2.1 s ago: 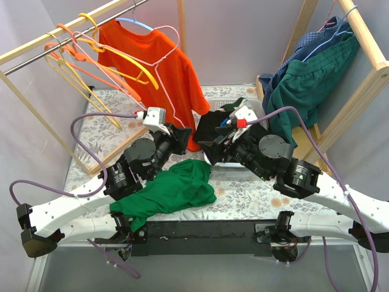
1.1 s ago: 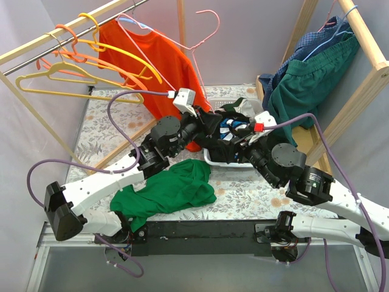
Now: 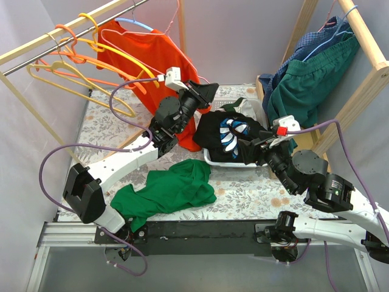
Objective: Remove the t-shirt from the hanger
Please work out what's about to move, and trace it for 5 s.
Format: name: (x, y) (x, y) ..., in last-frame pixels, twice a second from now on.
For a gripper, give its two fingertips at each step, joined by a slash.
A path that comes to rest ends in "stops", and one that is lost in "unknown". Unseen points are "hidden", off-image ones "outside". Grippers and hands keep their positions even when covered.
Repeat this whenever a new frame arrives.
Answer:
pink wire hanger: (155, 46) (145, 43) (141, 43) (143, 43) (145, 43) (135, 44) (136, 46) (136, 49) (135, 52) stops
robot's left gripper: (215, 84)/(217, 84) (205, 71)/(206, 70) (198, 64)/(199, 63) (199, 67)/(199, 67) (201, 65)/(201, 65) (186, 66)/(186, 65) (187, 77)/(186, 74) (193, 102)/(201, 102) (170, 146)/(190, 143) (149, 152)/(168, 144) (140, 153)/(158, 142)
robot's right gripper: (238, 139)/(258, 131) (238, 139)/(258, 131) (239, 141)/(258, 133) (238, 142)/(257, 134) (236, 144)/(255, 136) (235, 144)/(254, 136) (232, 145)/(252, 136) (219, 157)/(239, 144) (198, 183)/(211, 167) (180, 193)/(190, 176) (181, 190)/(182, 189)

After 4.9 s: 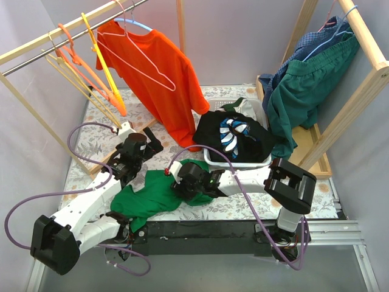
green t-shirt: (162, 192) (186, 175) (229, 129) (241, 112) (236, 115) (232, 126) stops
robot's left gripper: (140, 152)/(158, 141) (141, 153)/(159, 142) (143, 154)/(161, 144) (143, 154)/(162, 144) (144, 154)/(162, 145) (145, 154)/(163, 145) (145, 155)/(163, 146) (146, 156)/(164, 147) stops
robot's right gripper: (180, 194)/(184, 186) (205, 171)/(206, 171) (250, 103)/(251, 103) (272, 67)/(273, 67) (249, 104)/(250, 104) (241, 130)/(246, 129) (237, 111)/(251, 110) (214, 76)/(229, 63) (186, 66)/(195, 52) (172, 58)/(179, 46) (167, 57)/(168, 55)

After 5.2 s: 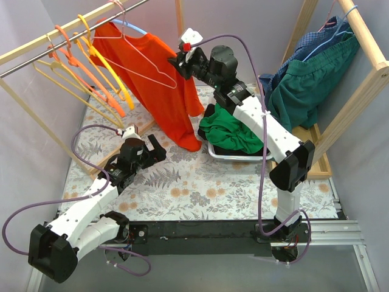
pink wire hanger: (134, 52) (141, 47) (137, 53) (140, 52) (134, 56) (138, 54) stops
orange t-shirt: (153, 82) (165, 73) (184, 88) (201, 125) (201, 143) (197, 156) (192, 162) (188, 166) (183, 169) (176, 170) (172, 172)
light blue hanger: (137, 41) (149, 31) (175, 51) (193, 100) (192, 135) (182, 153) (178, 159) (177, 162) (173, 164) (166, 163) (161, 164)
robot's left gripper: (145, 158)/(164, 150) (145, 158)/(163, 150) (144, 158)/(163, 151) (150, 155)/(168, 154) (158, 148)/(175, 153) (163, 139)/(179, 152) (171, 146)/(179, 154) (176, 159)/(178, 162) (172, 157)/(174, 160) (163, 151)/(165, 154) (157, 156)/(160, 159)
robot's right gripper: (169, 57)/(171, 55) (178, 50)/(179, 48) (204, 71)/(205, 69) (222, 124)/(224, 122) (228, 157)/(229, 156) (220, 168)/(220, 166) (216, 170)/(216, 168) (218, 171)/(221, 165) (225, 161)/(234, 149) (225, 166)/(231, 155) (224, 160)/(232, 151)

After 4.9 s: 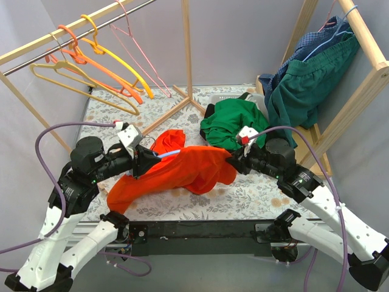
orange t-shirt: (173, 172) (171, 172) (174, 170) (187, 166) (180, 169) (171, 176) (172, 179) (173, 180) (174, 182) stops
light blue hanger: (162, 164) (160, 166) (161, 166) (165, 161) (158, 161) (159, 164) (166, 168) (169, 173) stops
robot's left gripper: (159, 155)/(161, 158) (155, 157)/(158, 160) (152, 158)/(154, 161) (146, 159)/(149, 162) (141, 160)/(143, 163) (144, 161)/(146, 163) (155, 164)/(156, 166) (161, 169)/(163, 171) (162, 171)/(163, 173) (163, 170)/(164, 172) (168, 167)/(170, 171)
robot's right gripper: (225, 159)/(228, 155) (222, 157)/(222, 157) (239, 138)/(239, 138) (260, 123)/(260, 123) (237, 143)/(249, 134) (215, 148)/(223, 132) (193, 149)/(195, 129) (186, 168)/(184, 151) (181, 165)/(180, 163) (179, 169)/(179, 169) (182, 168)/(182, 167)

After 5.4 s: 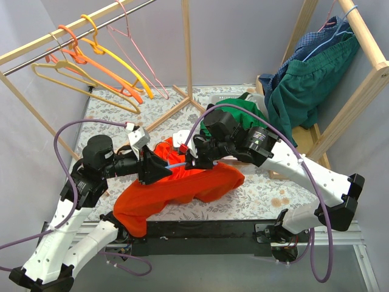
orange t-shirt: (174, 185) (172, 185) (169, 184) (161, 182) (157, 183) (159, 183) (160, 182) (162, 180) (161, 178) (157, 179) (156, 181)
light blue hanger: (171, 173) (170, 173) (165, 170) (156, 167) (150, 169) (148, 170) (148, 169) (149, 166) (150, 162) stops
robot's left gripper: (170, 165)/(173, 172) (171, 168)/(172, 170) (167, 162)/(168, 165) (152, 154)/(153, 156) (147, 159)/(149, 162) (143, 163)/(144, 166) (139, 159)/(141, 162) (132, 157)/(134, 159) (139, 154)/(141, 157) (139, 151)/(141, 153) (142, 154)/(144, 156)
robot's right gripper: (183, 167)/(183, 166) (182, 170)/(182, 169) (189, 158)/(192, 144) (216, 161)/(221, 146) (213, 153)/(217, 145) (222, 141)/(222, 141) (229, 138)/(229, 138) (231, 132)/(231, 132) (228, 142)/(228, 142) (227, 138)/(233, 127) (213, 145)/(214, 132)

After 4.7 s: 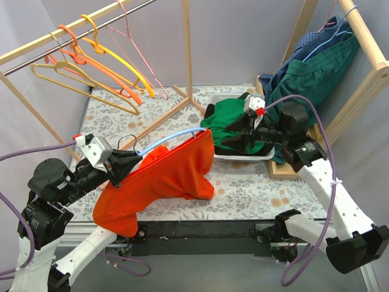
orange t-shirt: (156, 179) (157, 181) (158, 181) (162, 182) (163, 183) (167, 183) (167, 182) (169, 177) (171, 172) (170, 174) (169, 181)
light blue hanger: (151, 162) (152, 164) (154, 163) (159, 162) (158, 162) (161, 149) (174, 131) (183, 114) (185, 96) (186, 104) (187, 135)
robot's left gripper: (140, 152)/(142, 155) (142, 154)/(144, 157) (142, 154)/(143, 156) (146, 153)/(148, 155) (145, 153)/(147, 156) (141, 148)/(143, 150) (155, 130)/(157, 132) (164, 113)/(166, 115) (164, 97)/(166, 99) (163, 89)/(165, 91) (171, 130)/(172, 132)
robot's right gripper: (220, 141)/(224, 128) (207, 145)/(207, 136) (209, 136)/(209, 136) (221, 143)/(221, 143) (223, 147)/(223, 147) (223, 147)/(223, 147) (200, 159)/(200, 159) (195, 174)/(195, 174) (194, 183)/(194, 183) (195, 182)/(198, 175) (211, 149)/(215, 134)

